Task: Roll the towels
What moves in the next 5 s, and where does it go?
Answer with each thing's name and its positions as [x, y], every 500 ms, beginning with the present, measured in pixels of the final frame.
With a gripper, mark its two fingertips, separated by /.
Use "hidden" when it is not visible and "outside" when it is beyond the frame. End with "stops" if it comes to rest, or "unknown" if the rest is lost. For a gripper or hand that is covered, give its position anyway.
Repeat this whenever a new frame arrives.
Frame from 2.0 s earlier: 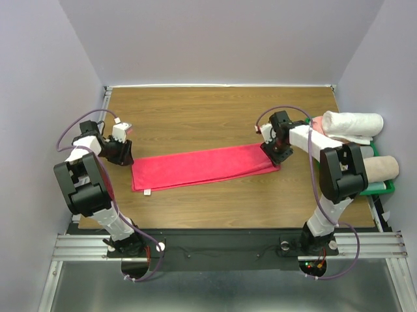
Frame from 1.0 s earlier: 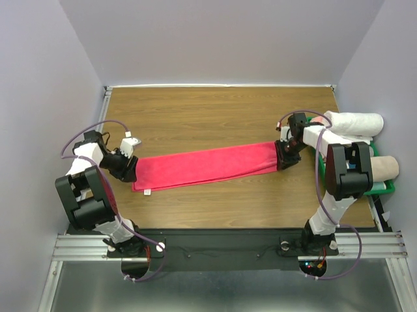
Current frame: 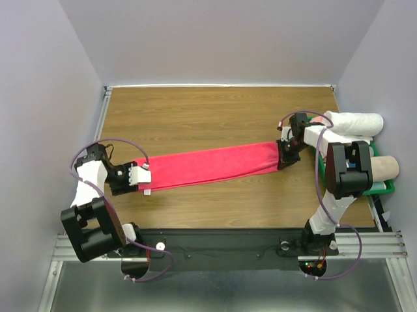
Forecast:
robot's left gripper: [129, 177]/[130, 191] [140, 184]/[138, 195] [138, 189]/[138, 189] [135, 189]/[135, 189] [133, 188]/[133, 188] [132, 188]/[132, 188] [131, 189]/[131, 189] [133, 177]/[131, 189] [141, 154]/[143, 165] [141, 150]/[147, 160] [128, 145]/[138, 150]
robot's right gripper: [278, 169]/[278, 169] [278, 169]/[278, 169] [278, 169]/[278, 169] [279, 169]/[279, 169] [280, 169]/[280, 169] [280, 169]/[280, 169] [281, 169]/[281, 169] [276, 169]/[281, 169] [278, 142]/[282, 142] [269, 150]/[273, 150] [271, 148]/[277, 148]

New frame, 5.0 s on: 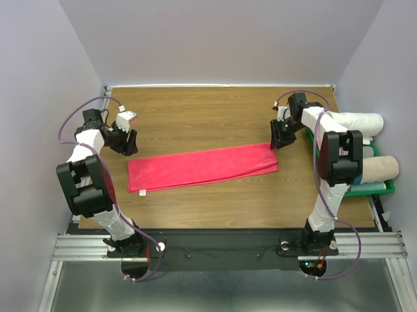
robot's left gripper: [128, 145]/[137, 150] [124, 145]/[134, 149] [126, 145]/[135, 149] [126, 145]/[135, 149] [131, 150]/[138, 153] [141, 169]/[142, 170] [156, 120]/[157, 121] [161, 117]/[168, 121] [218, 160]/[223, 173] [253, 202]/[257, 212] [254, 201]/[257, 208]
robot's right gripper: [271, 148]/[277, 148] [270, 146]/[274, 145] [267, 158]/[271, 157] [275, 163]/[276, 163] [272, 161]/[277, 160] [264, 159]/[267, 158] [255, 186]/[258, 184] [247, 184]/[250, 182] [258, 190]/[262, 188] [265, 166]/[273, 166] [270, 164]/[279, 164]

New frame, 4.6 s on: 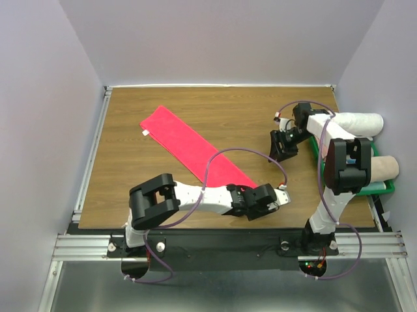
red towel: [203, 162] [203, 162] [204, 163] [205, 163] [205, 163] [205, 163] [205, 163] [205, 163] [201, 159] [193, 152] [190, 150]
robot's left gripper: [254, 201]/[258, 212] [254, 201]/[256, 205] [254, 203]/[254, 203] [256, 191]/[256, 191] [257, 203]/[259, 212] [251, 206]/[253, 216] [246, 206]/[249, 216] [248, 209]/[248, 209] [238, 180]/[238, 180] [206, 163]/[206, 163] [202, 160]/[202, 160]

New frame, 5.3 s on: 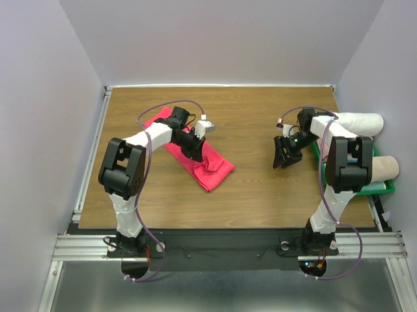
red towel: [190, 150] [190, 150] [190, 150] [190, 150] [190, 150] [191, 150] [193, 147] [200, 148] [204, 149] [206, 151] [208, 151]
robot's left gripper: [202, 160]/[202, 160] [195, 155]/[200, 161] [203, 170]/[203, 172] [211, 169]/[213, 173] [192, 130]/[201, 137] [166, 131]/[171, 132] [176, 125]/[178, 126] [213, 123]/[217, 125] [166, 90]/[182, 97] [174, 148]/[182, 166] [197, 182]/[196, 201]
robot's right gripper: [274, 168]/[282, 168] [273, 168]/[281, 168] [273, 168]/[280, 168] [273, 168]/[280, 168] [272, 168]/[278, 168] [240, 168]/[245, 166] [227, 186]/[229, 185] [223, 198]/[224, 197] [212, 166]/[215, 165] [211, 190]/[215, 189] [218, 190]/[221, 188]

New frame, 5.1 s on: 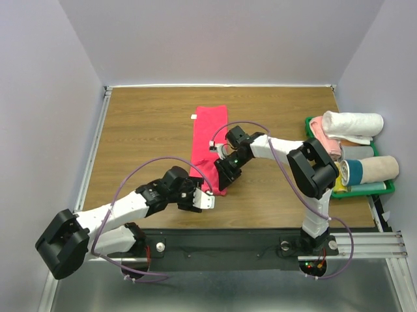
robot's left gripper: [198, 183]/[196, 199] [199, 194]/[199, 196] [207, 197]/[207, 197] [208, 191]/[208, 191] [209, 172]/[209, 172] [206, 164]/[206, 164] [207, 163]/[207, 163] [203, 157]/[205, 175] [210, 170]/[208, 187] [211, 177]/[211, 178] [215, 187]/[215, 189]
robot's right gripper: [220, 190]/[222, 188] [211, 172]/[213, 170] [217, 185]/[219, 184] [219, 160]/[225, 156] [231, 149]/[237, 146] [227, 151]/[230, 151] [220, 169]/[222, 169] [219, 173]/[222, 172] [219, 173]/[221, 172] [219, 173]/[221, 172] [240, 140]/[252, 136]

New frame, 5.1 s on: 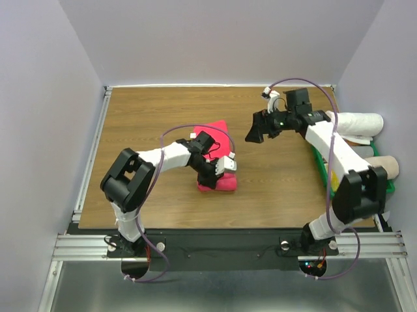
red towel: [215, 156] [214, 156] [214, 157] [213, 157] [212, 163] [211, 164] [210, 162] [210, 162] [211, 164] [212, 166] [214, 170]
robot's left gripper: [215, 187]/[215, 188] [217, 186]/[217, 187] [216, 187]/[216, 187] [214, 186]/[214, 188] [199, 172]/[200, 180] [164, 146]/[173, 160] [191, 173]/[192, 196] [205, 180]/[202, 197] [207, 183]/[206, 189] [215, 195]/[214, 199] [215, 193]/[215, 196]
robot's right gripper: [245, 139]/[258, 133] [238, 179]/[244, 166] [222, 192]/[224, 178] [220, 186]/[220, 186] [218, 195]/[218, 195] [215, 192]/[215, 192] [212, 188]/[212, 188] [213, 187]/[213, 187] [214, 186]/[214, 187] [229, 158]/[238, 156] [250, 160]/[258, 146]

